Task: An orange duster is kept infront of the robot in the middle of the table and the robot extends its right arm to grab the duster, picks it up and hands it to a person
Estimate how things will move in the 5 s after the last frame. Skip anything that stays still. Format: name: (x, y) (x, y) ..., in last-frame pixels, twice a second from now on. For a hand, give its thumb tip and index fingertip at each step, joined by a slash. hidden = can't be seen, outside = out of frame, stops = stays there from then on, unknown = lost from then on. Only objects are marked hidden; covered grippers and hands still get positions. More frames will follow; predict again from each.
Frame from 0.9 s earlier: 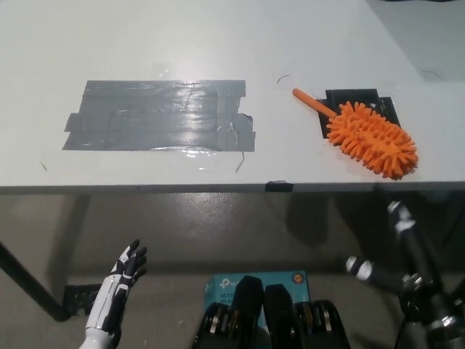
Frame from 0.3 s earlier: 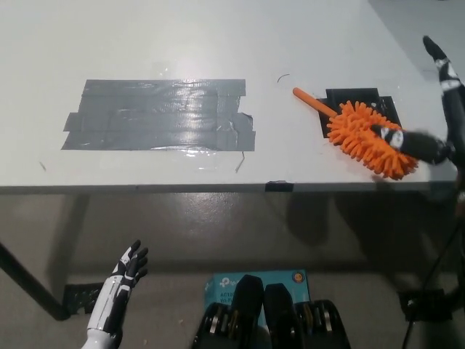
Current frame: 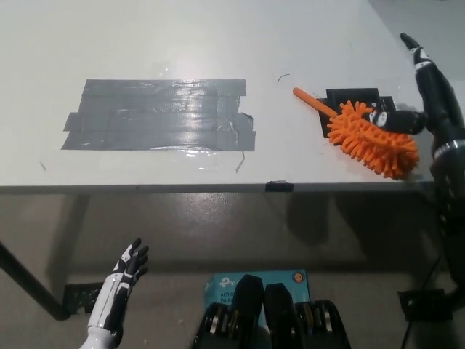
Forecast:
orange duster: (365, 135) (365, 135) (363, 135) (364, 127) (368, 119) (377, 117) (396, 120) (365, 120) (318, 113) (301, 94) (296, 92)
left robot hand: (136, 254)/(139, 239) (139, 243)/(143, 226) (140, 242)/(144, 225) (142, 238)/(144, 220) (143, 234)/(145, 215) (144, 230)/(146, 211) (145, 232)/(147, 213) (145, 233)/(147, 214) (145, 233)/(147, 214) (147, 224)/(148, 205) (149, 219)/(148, 200)
right robot hand: (364, 116)/(402, 34) (358, 140)/(387, 74) (347, 156)/(373, 100) (357, 144)/(368, 96) (366, 134)/(370, 92) (371, 129)/(378, 95) (381, 121)/(395, 107) (354, 115)/(363, 103) (308, 103)/(304, 96) (289, 80)/(279, 74) (292, 78)/(281, 66)
human hand: outside outside outside outside outside outside outside outside (307, 7)/(286, 52) (314, 46)/(290, 57) (301, 49)/(288, 55)

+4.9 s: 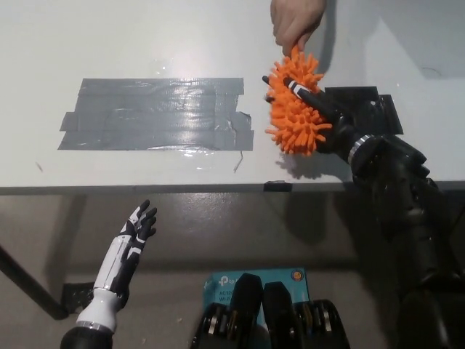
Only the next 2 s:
right robot hand: (285, 79)/(276, 69) (319, 74)/(301, 55) (360, 80)/(339, 71) (384, 131)/(368, 144) (375, 187)/(360, 200)

